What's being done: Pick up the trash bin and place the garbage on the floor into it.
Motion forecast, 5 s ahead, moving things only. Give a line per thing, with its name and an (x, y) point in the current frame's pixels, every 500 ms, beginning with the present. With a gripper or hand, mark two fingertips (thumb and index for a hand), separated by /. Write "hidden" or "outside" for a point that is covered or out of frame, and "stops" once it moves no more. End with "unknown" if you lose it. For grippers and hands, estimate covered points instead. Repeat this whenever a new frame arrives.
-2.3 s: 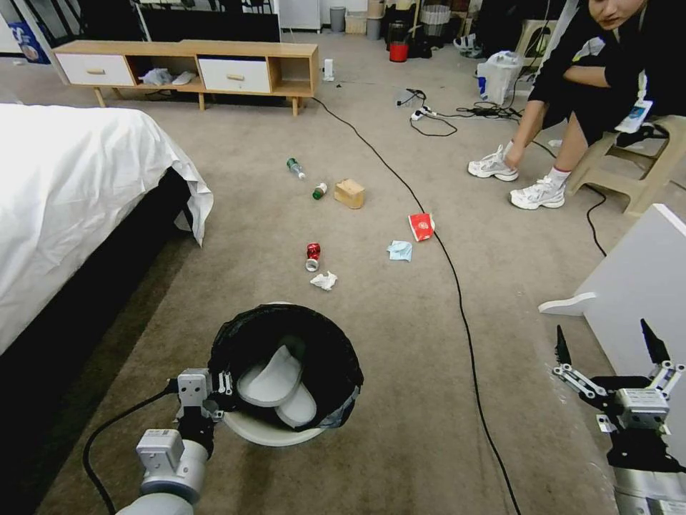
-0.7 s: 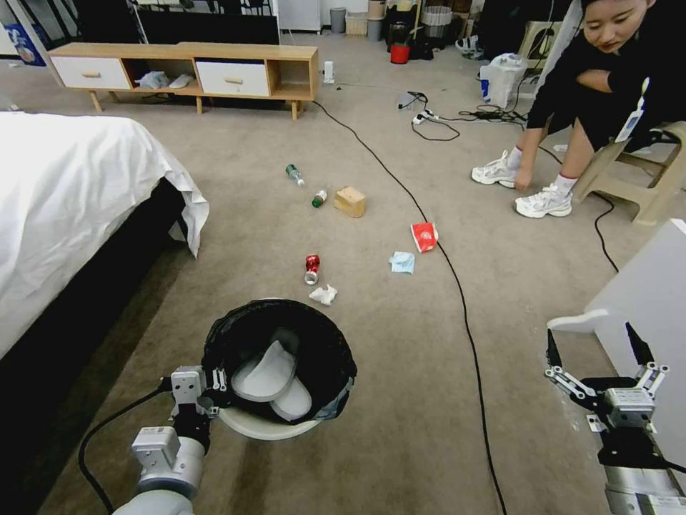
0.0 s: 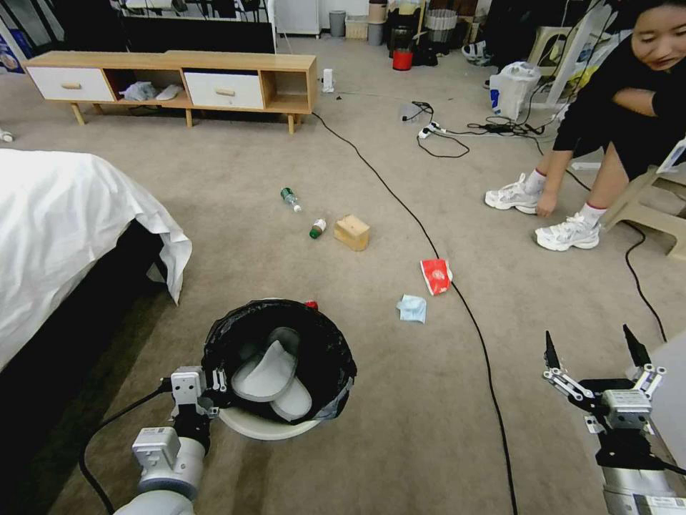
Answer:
trash bin with black liner: (280, 369) (279, 369) (279, 368) (279, 369) (279, 370) (280, 370) (275, 370) (269, 370) (263, 369) (254, 371) (246, 374)
crumpled white tissue: hidden hidden hidden (322, 486) (322, 486) (322, 486) (327, 485) (333, 485) (340, 484) stops
person's hand: (537, 210)/(542, 218) outside outside outside outside (636, 123)/(626, 130) outside outside outside outside outside
robot's left gripper: (220, 351)/(221, 350) (219, 351)/(220, 351) (219, 351)/(220, 351) (219, 350)/(220, 350) (219, 351)/(220, 351) (220, 352)/(221, 352) (220, 352)/(221, 352) (219, 352)/(220, 352) (202, 351)/(203, 351) (190, 354)/(191, 354) (182, 360)/(183, 360)
robot's right gripper: (626, 332)/(549, 337) (625, 332)/(548, 337) (624, 332)/(547, 337) (621, 334)/(545, 339) (618, 335)/(542, 341) (605, 337)/(532, 345) (598, 339)/(527, 348) (559, 352)/(497, 362) (508, 359)/(455, 371) (458, 374)/(415, 389) (438, 419)/(396, 422)

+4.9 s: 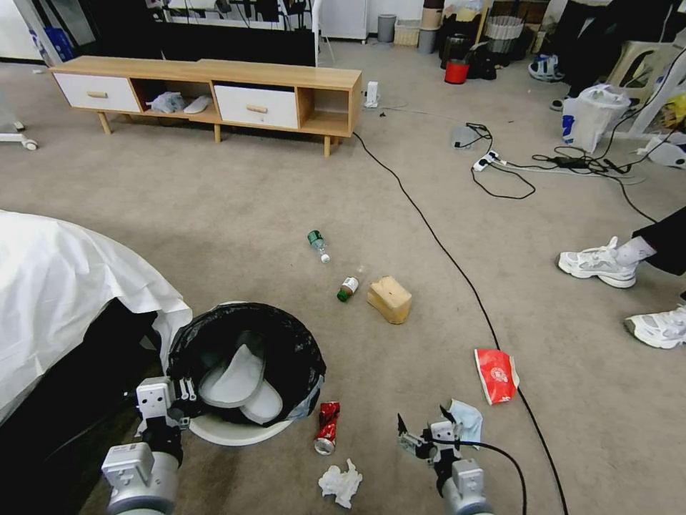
trash bin with black liner: (247, 373) (242, 374) (240, 374) (233, 371) stops
robot's left gripper: (183, 359)/(184, 359) (178, 362)/(179, 362) (177, 364)/(178, 364) (170, 362)/(171, 362) (163, 363)/(164, 363) (165, 363)/(166, 363) (169, 365)/(170, 365) (164, 355)/(165, 355) (168, 357)/(169, 356) stops
robot's right gripper: (440, 413)/(398, 419) (435, 430)/(394, 426) (400, 433)/(359, 423) (339, 450)/(297, 436) (342, 458)/(301, 442) (348, 466)/(308, 449) (337, 473)/(295, 455) (341, 477)/(299, 458) (347, 483)/(304, 464) (357, 487)/(315, 469) (361, 473)/(321, 456)

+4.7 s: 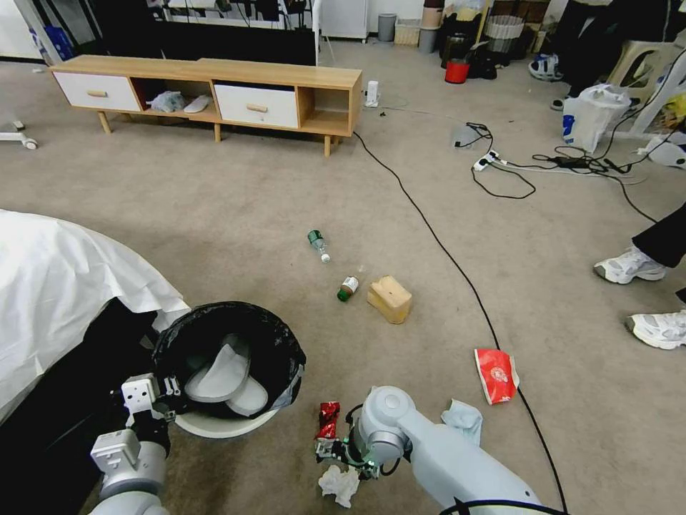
robot's right gripper: (360, 479)/(319, 462) (361, 472)/(321, 456) (365, 477)/(326, 461) (375, 484)/(335, 468) (389, 490)/(349, 474) (389, 491)/(349, 475) (380, 495)/(340, 480) (378, 493)/(338, 479) (375, 492)/(336, 478) (368, 487)/(341, 478) (366, 488)/(339, 479)

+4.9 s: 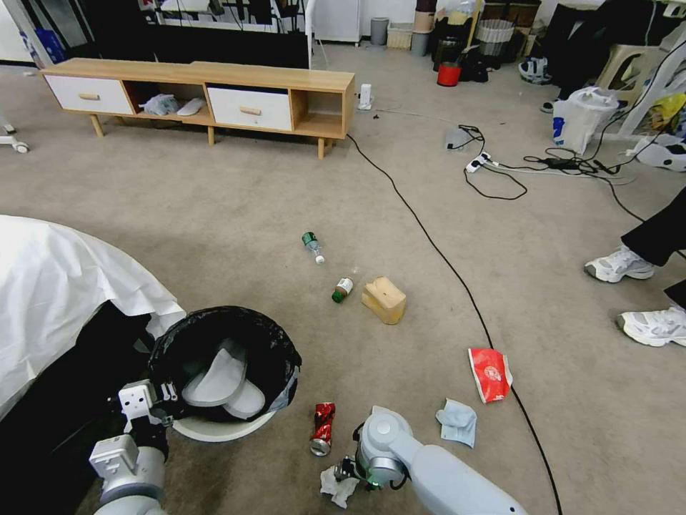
trash bin with black liner: (225, 373) (226, 372) (226, 370) (227, 370) (227, 370) (231, 369) (238, 365) (248, 357) (256, 351) (264, 347) (277, 347)
crumpled white tissue: (339, 484) (337, 484) (334, 485) (332, 479) (331, 473) (339, 455) (356, 431) (388, 394) (428, 366) (464, 341) (454, 297)
robot's left gripper: (165, 366)/(166, 366) (167, 367)/(168, 367) (166, 365)/(168, 365) (167, 363)/(168, 363) (166, 363)/(167, 363) (170, 361)/(171, 361) (179, 356)/(180, 355) (192, 348)/(193, 348) (202, 341)/(203, 341) (212, 332)/(213, 332) (224, 329)/(225, 329)
robot's right gripper: (366, 488)/(338, 480) (365, 490)/(337, 482) (350, 490)/(336, 486) (341, 482)/(341, 482) (341, 476)/(341, 476) (350, 456)/(350, 456) (370, 435)/(370, 435) (396, 395)/(396, 395) (448, 372)/(447, 372) (479, 337)/(479, 337) (471, 296)/(471, 296)

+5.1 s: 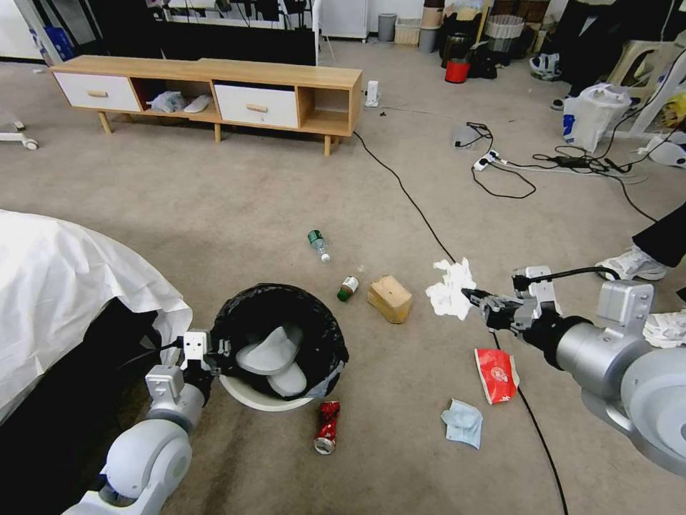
trash bin with black liner: (280, 347) (305, 344) (334, 350) (356, 353) (374, 352) (372, 357) (370, 359) (366, 360) (364, 364) (363, 367) (349, 367)
crumpled white tissue: (451, 289) (416, 271) (394, 270) (376, 292) (364, 315) (361, 328) (363, 339) (372, 412) (377, 470) (378, 491) (378, 496)
robot's left gripper: (229, 327)/(230, 327) (256, 320)/(257, 320) (288, 323)/(288, 323) (308, 323)/(309, 323) (323, 321)/(323, 321) (323, 333)/(324, 333) (322, 332)/(323, 332) (317, 332)/(318, 332) (314, 337)/(315, 337) (311, 342)/(312, 342) (297, 343)/(298, 343)
robot's right gripper: (466, 289)/(466, 289) (431, 271)/(431, 272) (410, 269)/(410, 269) (391, 293)/(391, 293) (381, 315)/(380, 315) (374, 333)/(374, 333) (388, 330)/(373, 340) (401, 333)/(376, 346) (404, 332)/(379, 345) (405, 326)/(380, 340) (409, 323)/(383, 336)

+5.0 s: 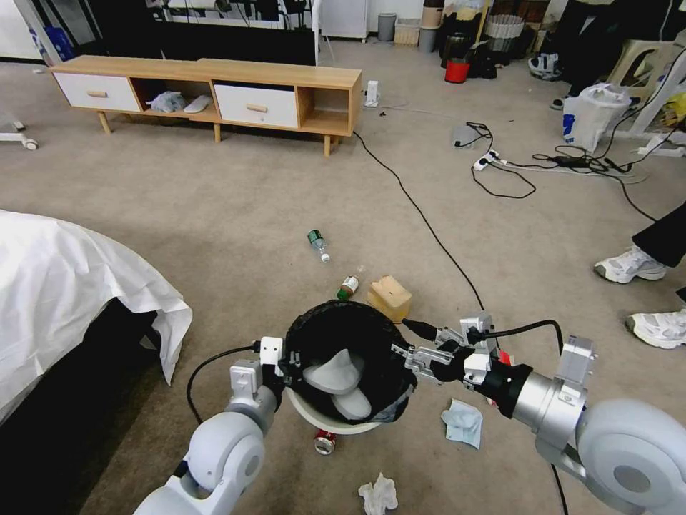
trash bin with black liner: (349, 367) (302, 381) (294, 378) (289, 375) (289, 373) (287, 371) (286, 368) (288, 370) stops
robot's left gripper: (297, 343)/(298, 343) (248, 361)/(249, 361) (233, 363)/(234, 363) (230, 362)/(231, 362) (232, 362)/(233, 362) (225, 357)/(226, 357) (229, 356)/(230, 355) (232, 358)/(232, 358) stops
robot's right gripper: (409, 323)/(383, 336) (420, 320)/(393, 332) (437, 349)/(399, 360) (442, 410)/(400, 414) (425, 454)/(380, 454) (399, 459)/(354, 458) (418, 469)/(372, 464) (403, 479)/(355, 470) (403, 498)/(356, 487) (406, 498)/(359, 489) (408, 493)/(362, 484)

